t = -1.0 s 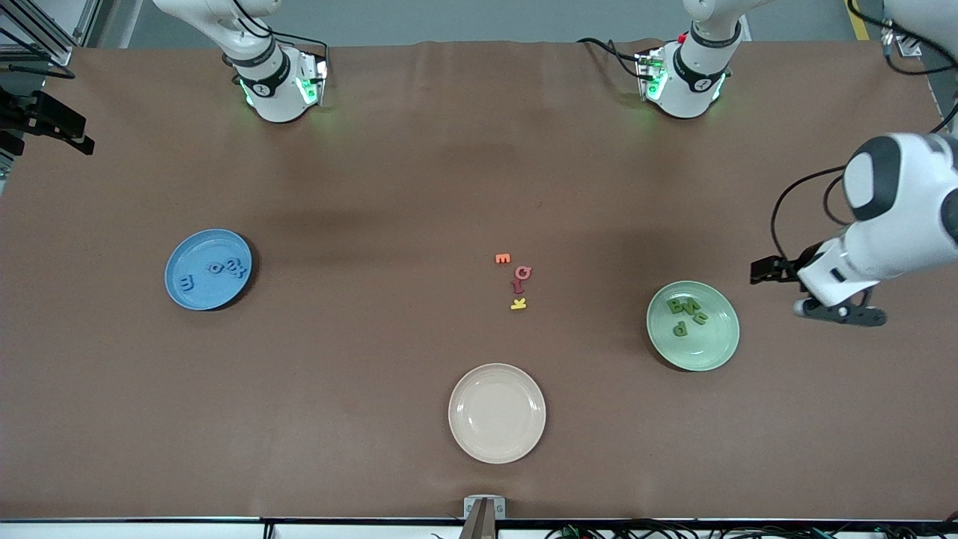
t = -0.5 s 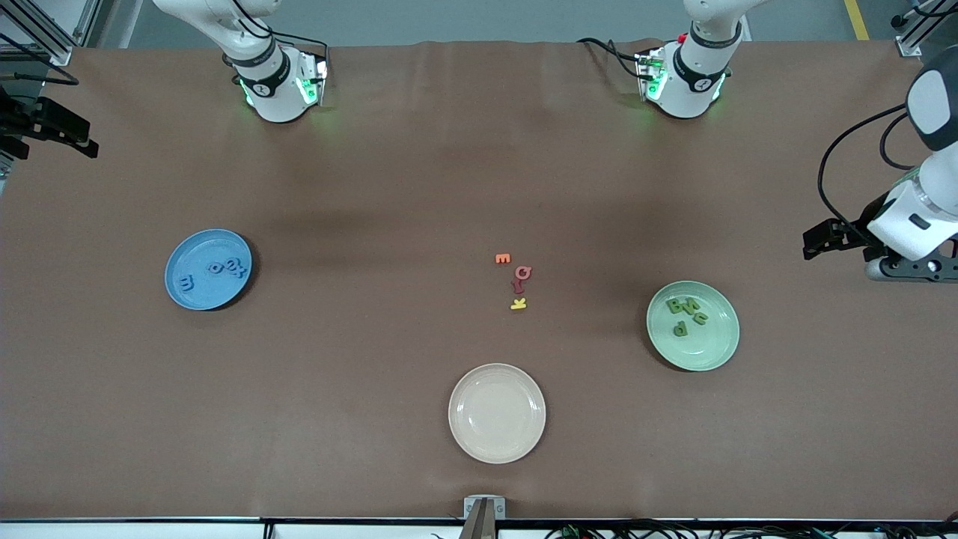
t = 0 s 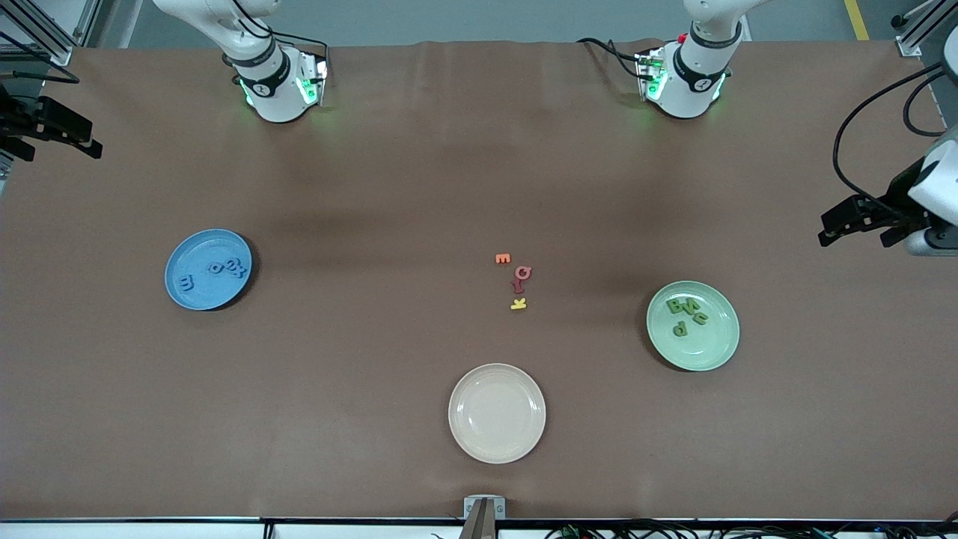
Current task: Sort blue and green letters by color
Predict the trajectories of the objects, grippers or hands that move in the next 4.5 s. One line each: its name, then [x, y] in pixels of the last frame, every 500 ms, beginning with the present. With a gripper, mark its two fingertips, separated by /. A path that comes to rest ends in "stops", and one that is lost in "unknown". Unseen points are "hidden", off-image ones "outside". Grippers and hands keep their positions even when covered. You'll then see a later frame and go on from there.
robot's left gripper: [822, 243]/[879, 243] [824, 241]/[880, 240] [817, 241]/[873, 241] [814, 241]/[870, 241] [819, 242]/[875, 241] [826, 227]/[885, 227] [827, 197]/[888, 196] stops

